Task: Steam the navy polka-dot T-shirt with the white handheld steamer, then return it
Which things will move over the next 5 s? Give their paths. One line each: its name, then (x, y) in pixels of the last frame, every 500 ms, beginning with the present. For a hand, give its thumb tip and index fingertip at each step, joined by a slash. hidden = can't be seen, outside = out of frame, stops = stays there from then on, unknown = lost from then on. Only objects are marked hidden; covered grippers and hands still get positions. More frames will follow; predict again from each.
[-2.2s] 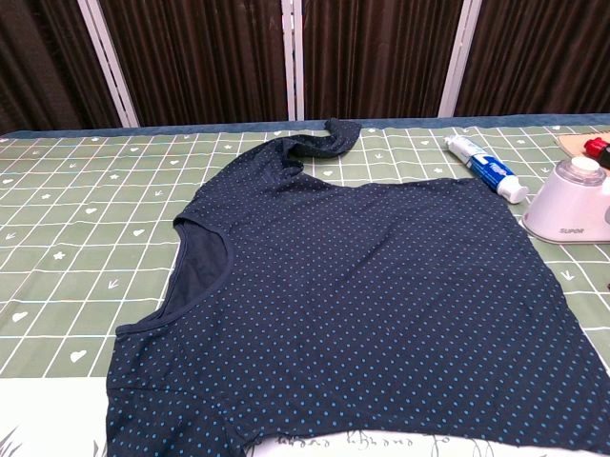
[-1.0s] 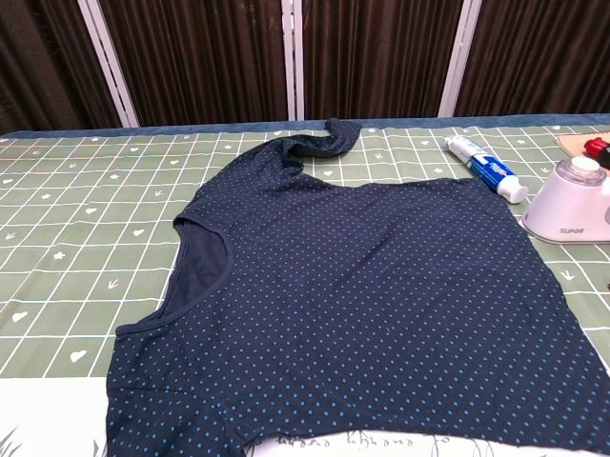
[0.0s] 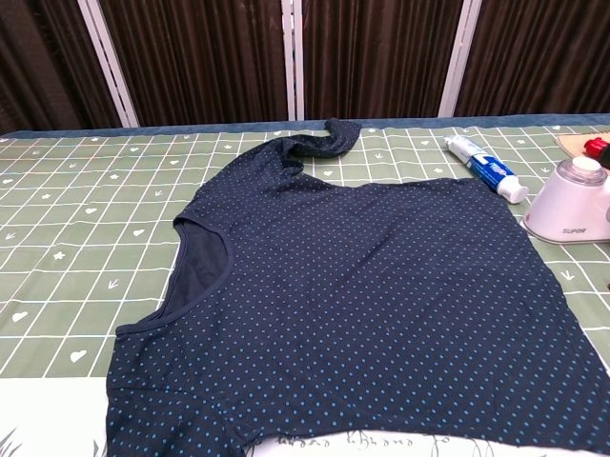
white handheld steamer: (583, 203) (583, 203) (578, 189) (543, 166) (442, 201) (371, 291) (366, 331) (397, 312) (455, 280) (447, 301) (417, 339)
right robot hand: outside outside outside (584, 168)/(560, 133) (484, 185)/(445, 152) (414, 263)/(366, 238) (412, 302)/(366, 280) (444, 290)/(402, 265) (502, 260)/(461, 237) (495, 280)/(451, 257) (465, 309)/(416, 288)

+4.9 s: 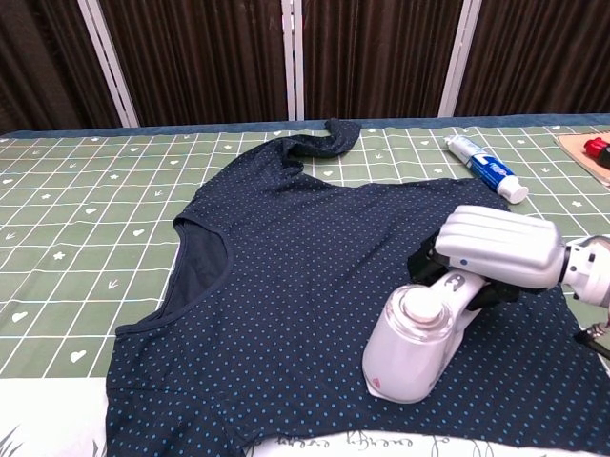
white handheld steamer: (421, 334) (427, 331) (468, 297) (476, 306) (451, 353) (470, 336) (486, 323) (487, 328) (472, 358) (506, 194) (568, 187)
right robot hand: (469, 307)/(420, 284) (474, 300)/(426, 280) (514, 271)/(467, 251) (523, 279)/(474, 257) (499, 317)/(444, 295) (519, 303)/(465, 282) (536, 293)/(483, 272) (539, 296)/(484, 275) (527, 316)/(463, 298) (558, 182)/(516, 150) (604, 183)/(577, 146)

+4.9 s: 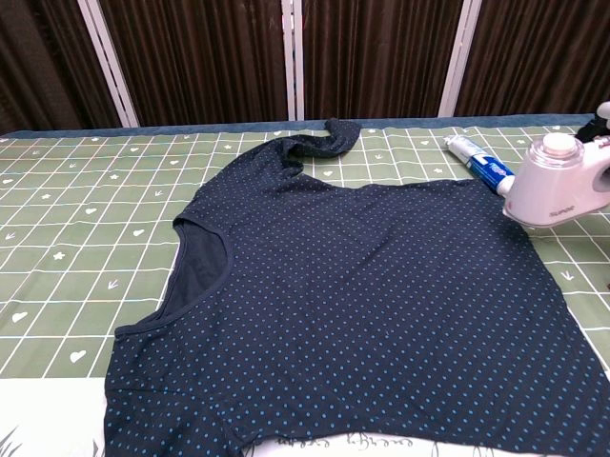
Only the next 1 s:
white handheld steamer: (563, 181) (586, 209) (586, 209)
right robot hand: (602, 178)/(579, 146) (608, 202)/(569, 147) (608, 195)/(582, 126)

